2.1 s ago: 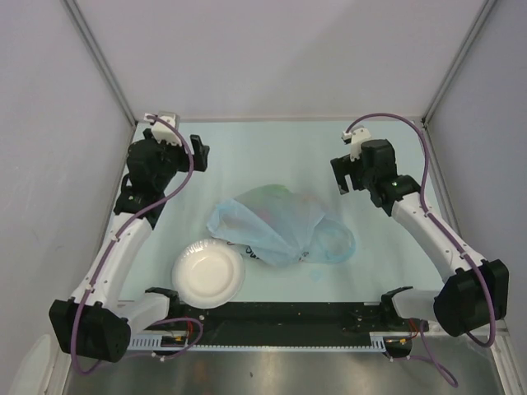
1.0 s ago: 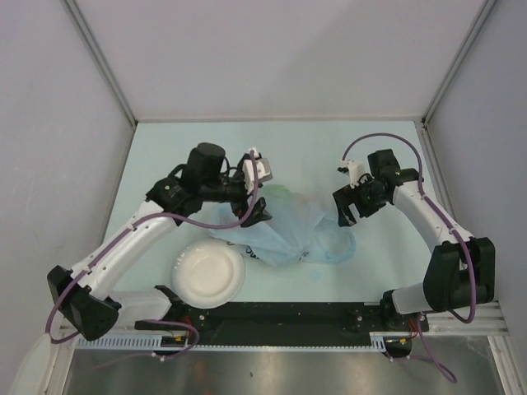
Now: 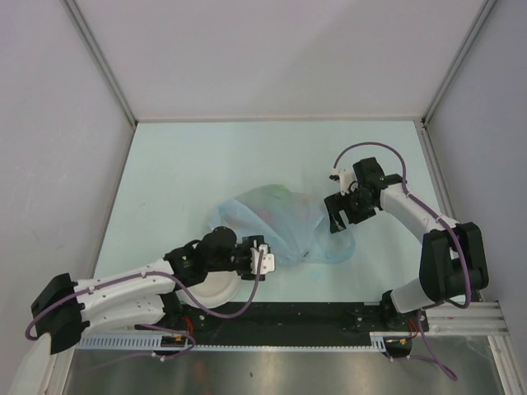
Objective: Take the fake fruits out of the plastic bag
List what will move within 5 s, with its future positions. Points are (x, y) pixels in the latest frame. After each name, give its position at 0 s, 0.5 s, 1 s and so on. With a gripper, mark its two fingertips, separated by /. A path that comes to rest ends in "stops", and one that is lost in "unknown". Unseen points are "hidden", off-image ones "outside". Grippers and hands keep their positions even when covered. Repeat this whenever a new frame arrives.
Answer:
light blue plastic bag: (280, 225) (281, 225) (285, 196) (289, 140) (293, 111) (287, 156) stops
white paper plate: (208, 273) (208, 273) (208, 273) (208, 273) (208, 273) (208, 273) (208, 273) (208, 273) (210, 276) (230, 267) (259, 256)
green striped toy watermelon: hidden hidden hidden hidden (302, 114) (302, 159) stops
red toy bell pepper: hidden hidden hidden hidden (281, 133) (278, 167) stops
orange-red toy tomato: hidden hidden hidden hidden (293, 103) (298, 143) (302, 139) stops
round light green toy fruit: hidden hidden hidden hidden (284, 118) (281, 149) stops
red toy apple: hidden hidden hidden hidden (269, 116) (260, 154) hidden hidden hidden hidden hidden
green toy pear: hidden hidden hidden hidden (296, 123) hidden (294, 134) stops
robot's left gripper: (269, 246)/(270, 267) (274, 246)/(275, 255) (269, 216)/(269, 216) (251, 113)/(251, 113) (251, 109)/(251, 109) (217, 145)/(241, 156) (160, 198)/(186, 207) (174, 246)/(191, 258) (196, 249)/(202, 258) (220, 239)/(224, 249) (271, 231)/(272, 240)
robot's right gripper: (332, 231)/(352, 221) (332, 234)/(351, 224) (336, 217)/(336, 217) (325, 120)/(325, 120) (330, 106)/(330, 106) (314, 163)/(334, 154) (319, 167)/(342, 156) (311, 180)/(332, 168) (313, 183)/(334, 170) (327, 175)/(350, 163) (341, 169)/(365, 160)

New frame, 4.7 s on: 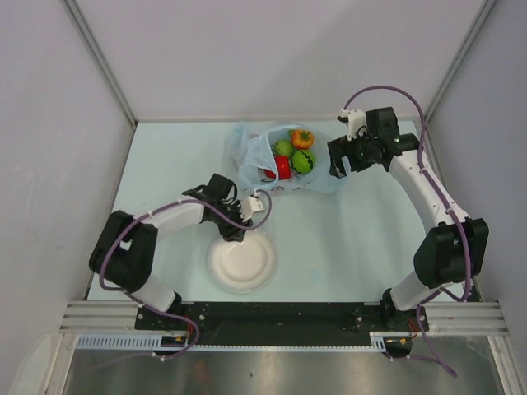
white paper plate: (242, 260) (272, 253) (291, 249) stops
robot's left gripper: (240, 231)/(243, 240) (285, 221)/(287, 229) (292, 215)/(294, 229) (300, 187)/(304, 206) (266, 167)/(277, 184) (268, 179)/(282, 196) (264, 172)/(280, 184) (280, 178)/(280, 178) (250, 176)/(250, 176) (239, 176)/(239, 176) (244, 178)/(244, 178)
robot's right gripper: (332, 172)/(355, 162) (345, 170)/(370, 162) (345, 169)/(369, 162) (346, 157)/(371, 150) (329, 145)/(349, 133) (312, 171)/(328, 157) (306, 176)/(323, 162) (306, 178)/(324, 165) (285, 184)/(300, 172) (285, 173)/(301, 160) (269, 175)/(283, 157)

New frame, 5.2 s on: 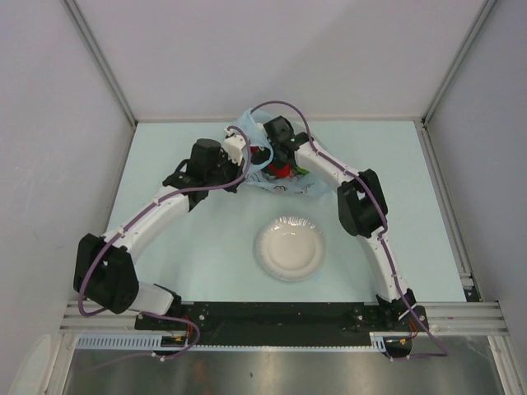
green striped toy watermelon: (301, 164) (301, 164) (301, 164) (303, 162) (306, 162) (309, 164) (312, 171) (310, 188) (294, 216) (286, 232) (280, 241)
red toy bell pepper: (278, 168) (274, 166) (268, 164) (267, 161) (268, 160) (267, 164) (270, 160) hidden (268, 160) stops
robot's left gripper: (244, 178)/(244, 178) (245, 175)/(253, 180) (245, 173)/(256, 181) (246, 174)/(257, 182) (246, 172)/(257, 180) (250, 172)/(264, 185) (269, 173)/(281, 187) (272, 177)/(272, 177) (254, 159)/(254, 159) (256, 167)/(256, 167) (255, 171)/(255, 171)
robot's right gripper: (270, 173)/(284, 155) (275, 177)/(285, 162) (278, 178)/(288, 164) (291, 163)/(306, 146) (301, 165)/(315, 150) (300, 169)/(315, 154) (302, 176)/(319, 161) (313, 191)/(329, 175) (292, 219)/(303, 201) (280, 238)/(287, 221) (275, 249)/(281, 232)

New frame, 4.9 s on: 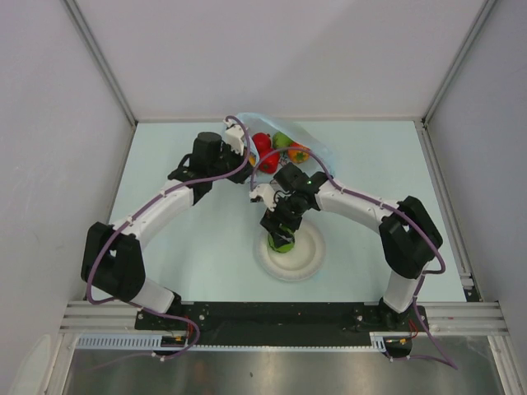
red toy bell pepper: (268, 162) (268, 162) (269, 160) (268, 160) (268, 161) (268, 161) (268, 161) (268, 162) (269, 162) (273, 158) (284, 163)
robot's right gripper: (276, 245)/(283, 228) (274, 249)/(280, 232) (278, 243)/(284, 224) (280, 228)/(286, 208) (294, 185)/(301, 175) (288, 166)/(295, 159) (282, 154)/(294, 145) (251, 167)/(275, 157) (263, 161)/(286, 155) (266, 164)/(284, 157) (277, 167)/(292, 155)

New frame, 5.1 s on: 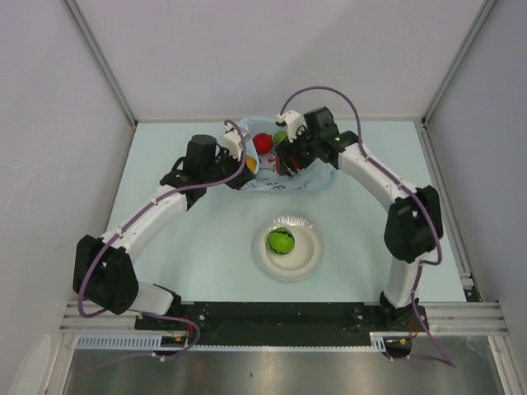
green striped toy watermelon: (281, 241) (280, 242) (279, 242) (278, 245) (277, 248) (277, 251) stops
red toy bell pepper: (286, 164) (291, 201) (294, 228) (292, 229) stops
robot's left gripper: (255, 176)/(255, 176) (257, 177)/(257, 177) (256, 181)/(256, 181) (257, 184)/(257, 184) stops
robot's right gripper: (280, 171)/(294, 158) (307, 216)/(308, 194) (303, 235)/(298, 213) (302, 241)/(297, 219) (299, 243)/(294, 221) (298, 247)/(293, 219) (296, 220)/(303, 193) (292, 160)/(314, 149) (292, 158)/(315, 148) (288, 151)/(309, 139) (298, 153)/(314, 141)

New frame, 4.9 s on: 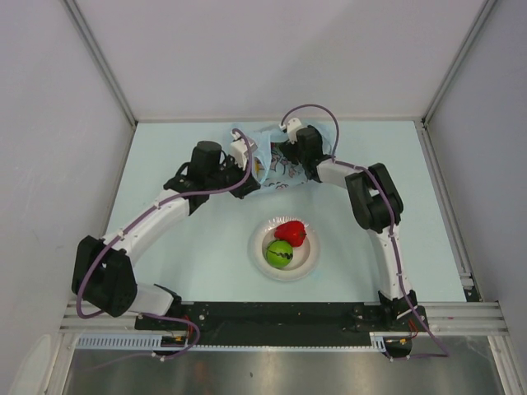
orange-red toy tomato: hidden hidden (297, 167) (303, 216) (310, 248) (306, 254) (301, 253) (300, 252) (304, 251) stops
robot's right gripper: (296, 153)/(315, 141) (295, 156)/(310, 143) (285, 169)/(299, 152) (304, 239)/(305, 214) (313, 261)/(309, 237) (305, 266)/(303, 242) (298, 265)/(299, 243) (296, 265)/(300, 240) (298, 262)/(305, 237) (300, 258)/(306, 239) (296, 258)/(302, 236)

